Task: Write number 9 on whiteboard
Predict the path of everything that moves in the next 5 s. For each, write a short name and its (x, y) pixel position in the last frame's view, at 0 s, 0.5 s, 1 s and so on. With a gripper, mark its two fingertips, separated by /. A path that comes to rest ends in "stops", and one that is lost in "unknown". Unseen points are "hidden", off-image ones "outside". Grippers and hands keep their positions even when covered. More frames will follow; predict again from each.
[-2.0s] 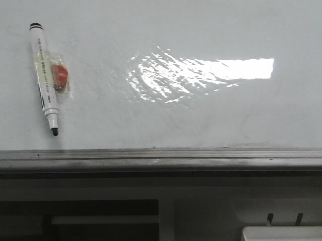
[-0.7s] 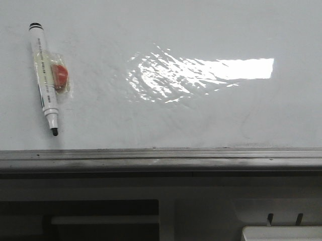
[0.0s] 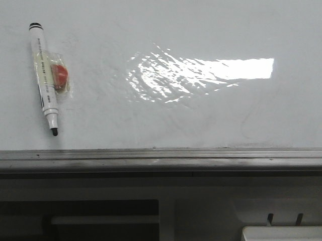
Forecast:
white marker with taped red magnet: (47, 77) (47, 77) (47, 77) (47, 77) (47, 77) (48, 77) (49, 77) (56, 72) (77, 59) (96, 63) (111, 80)
left gripper: outside outside outside outside outside outside (72, 99)/(61, 96) (72, 99)/(62, 96) (84, 98)/(74, 94) (94, 109)/(84, 97) (100, 128)/(91, 104)

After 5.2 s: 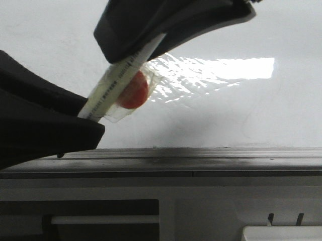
white marker with taped red magnet: (117, 86) (118, 58) (123, 33) (142, 15) (167, 5) (186, 0) (169, 5) (154, 21) (176, 10) (178, 54) (127, 78)
left gripper: (102, 136)/(93, 107) outside outside outside outside outside outside outside outside outside (23, 43)/(11, 23)
right gripper: (102, 49)/(133, 59) (111, 25)/(141, 32) (117, 5)/(147, 11) outside outside outside outside (144, 5)/(162, 14) outside outside (119, 44)/(144, 59)

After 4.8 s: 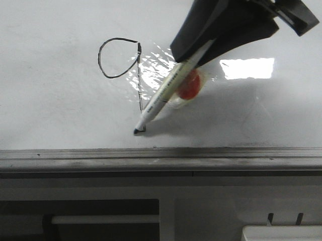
white marker with taped red magnet: (179, 80) (96, 77) (86, 73) (70, 71) (39, 74) (34, 76) (36, 79) (38, 81) stops
left gripper: outside (39, 74)/(28, 49) (64, 123)/(52, 91) (59, 118)/(46, 96) (44, 103)/(34, 97) outside outside outside outside outside outside
right gripper: (174, 55)/(192, 65) (83, 38)/(113, 55) (68, 34)/(103, 53) (54, 29)/(108, 51) (27, 25)/(120, 56) (40, 20)/(119, 46) (64, 15)/(114, 33) (87, 10)/(110, 20) outside outside outside

